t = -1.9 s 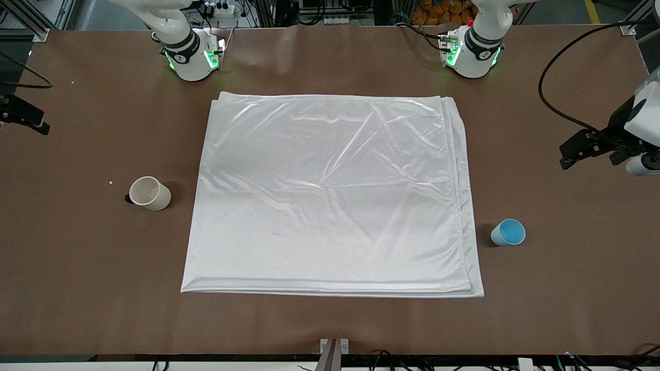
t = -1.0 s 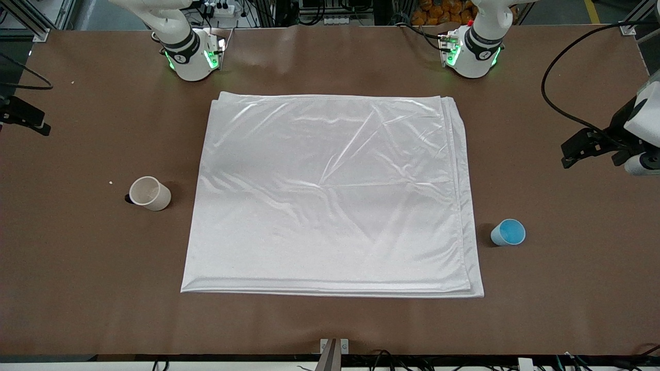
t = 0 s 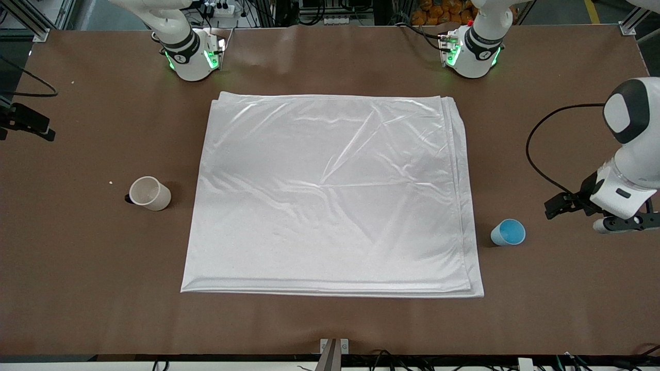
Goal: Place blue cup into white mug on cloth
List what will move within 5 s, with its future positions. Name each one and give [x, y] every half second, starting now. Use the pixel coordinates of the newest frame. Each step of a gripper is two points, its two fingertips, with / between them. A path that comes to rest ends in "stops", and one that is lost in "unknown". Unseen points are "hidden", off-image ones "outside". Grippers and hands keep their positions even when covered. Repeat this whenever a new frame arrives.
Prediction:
robot's left gripper: [549, 217]/[585, 213] [542, 226]/[576, 223] [539, 231]/[572, 228] [535, 231]/[568, 228] [529, 233]/[560, 230] [519, 232]/[547, 229] [512, 230]/[539, 227] [513, 233]/[526, 231] [517, 233]/[518, 233] stops
robot's right gripper: [7, 136]/[52, 137] [12, 144]/[56, 142] [40, 166]/[79, 153] [48, 184]/[81, 163] [60, 203]/[82, 174] [76, 209]/[85, 178] [92, 214]/[93, 184] [102, 214]/[101, 186] [114, 213]/[113, 186] [122, 216]/[121, 190] [128, 214]/[127, 189]

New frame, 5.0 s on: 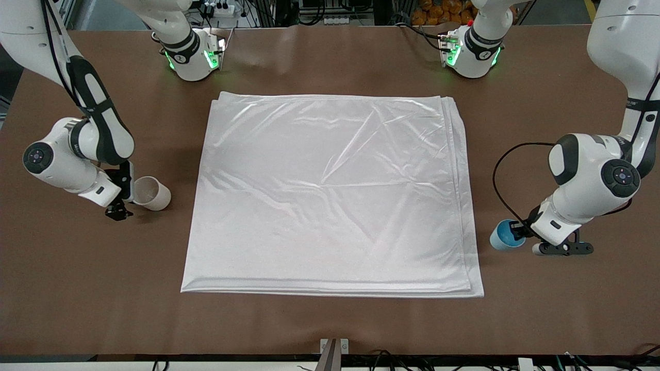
white mug: [150, 194] [150, 194] [150, 197] [186, 196] [229, 190] [273, 180] [304, 177] [318, 182] [321, 186] stops
blue cup: [507, 235] [504, 229] [503, 226] [498, 221] [483, 216] [456, 208] [424, 197] [405, 192] [392, 188] [386, 187] [367, 182]
robot's left gripper: [516, 238]/[518, 238] [513, 232]/[515, 232] [512, 229]/[514, 229] [511, 226]/[512, 226] [495, 222]/[497, 222] [466, 211]/[467, 211] [429, 199]/[431, 199] [415, 195]/[416, 195] [402, 190]/[404, 190] [399, 190]/[400, 190] [380, 182]/[381, 182]
robot's right gripper: [128, 214]/[127, 189] [131, 207]/[130, 199] [129, 210]/[129, 205] [158, 212]/[158, 207] [209, 200]/[210, 194] [249, 184]/[251, 179] [281, 174]/[283, 169] [294, 179]/[296, 175] [297, 184]/[300, 180] [298, 185]/[302, 177] [286, 191]/[298, 172]

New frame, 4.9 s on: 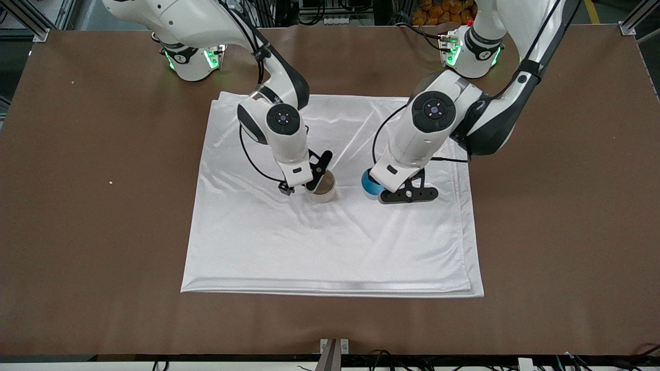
blue cup: [374, 183] [338, 177] [321, 175] [319, 178] stops
robot's left gripper: [386, 185]/[387, 185] [352, 176]/[353, 176] [327, 171]/[328, 171] [327, 177]/[328, 176] [319, 181]/[334, 179] [325, 189]/[357, 184] [381, 189]/[418, 181] [445, 180]/[485, 171] [485, 179]/[523, 170] [509, 181]/[547, 170] [571, 181]/[612, 172]
robot's right gripper: [291, 191]/[302, 171] [250, 189]/[267, 167] [197, 176]/[221, 154] [161, 169]/[190, 149] [106, 161]/[139, 144] [71, 160]/[108, 147] [45, 156]/[90, 146] [16, 147]/[64, 140] [19, 140]/[64, 140] [24, 136]/[67, 140] [27, 136]/[70, 140]

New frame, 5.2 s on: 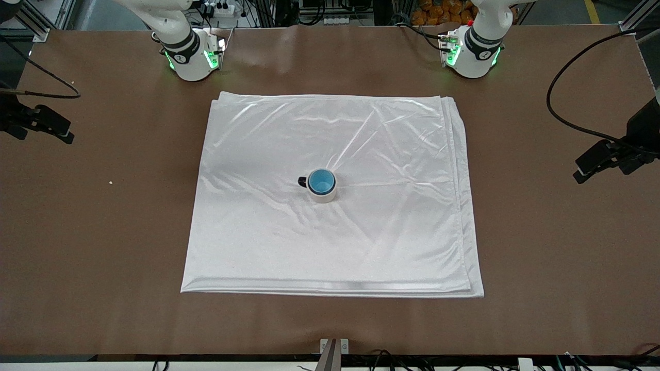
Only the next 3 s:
robot's left gripper: [578, 180]/[620, 172] [579, 173]/[622, 164] [579, 171]/[624, 166] [573, 166]/[617, 160] [568, 160]/[612, 154] stops

